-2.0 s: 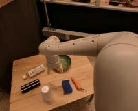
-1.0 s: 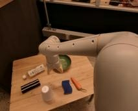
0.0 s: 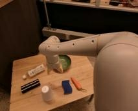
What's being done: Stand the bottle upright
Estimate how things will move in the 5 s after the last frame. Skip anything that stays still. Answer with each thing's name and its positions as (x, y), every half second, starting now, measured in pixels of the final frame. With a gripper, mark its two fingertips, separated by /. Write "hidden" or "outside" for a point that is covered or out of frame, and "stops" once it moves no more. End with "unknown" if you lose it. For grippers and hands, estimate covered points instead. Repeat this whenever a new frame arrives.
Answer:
robot's right gripper: (48, 73)/(62, 71) (47, 71)/(61, 68) (38, 66)/(49, 59) (38, 63)/(46, 56) (37, 62)/(43, 55) (35, 64)/(36, 54) (35, 64)/(34, 53) (30, 65)/(25, 54) (30, 65)/(27, 54) (32, 67)/(29, 56) (33, 68)/(31, 58)

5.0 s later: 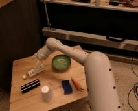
clear plastic bottle with white label and cap: (34, 71) (34, 71) (34, 71) (34, 71) (34, 71) (34, 71) (34, 71) (35, 68) (37, 67) (40, 68) (42, 70)
robot's right gripper: (33, 68)/(31, 58) (34, 70)/(31, 60) (35, 72)/(31, 63) (34, 75)/(30, 66) (33, 76)/(30, 67) (33, 76)/(29, 68) (31, 73)/(30, 71) (31, 67)/(31, 66) (34, 66)/(34, 65) (37, 66)/(37, 65) (38, 68)/(38, 67)

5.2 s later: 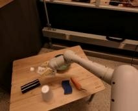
clear plastic bottle with white label and cap: (43, 71) (51, 73) (51, 74) (52, 75) (52, 76) (51, 78) (52, 77) stops
robot's right gripper: (41, 69)/(41, 68) (47, 71)/(47, 71) (50, 72)/(50, 72) (49, 76)/(49, 71) (48, 81)/(50, 69) (47, 82)/(48, 71) (45, 81)/(46, 70) (46, 77)/(45, 66) (48, 78)/(47, 66) (49, 80)/(47, 67) (51, 81)/(48, 69)

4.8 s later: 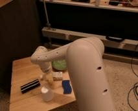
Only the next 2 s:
robot's right gripper: (50, 81)/(47, 68) (51, 82)/(48, 70) (50, 84)/(47, 73) (49, 83)/(46, 74) (49, 80)/(48, 77)

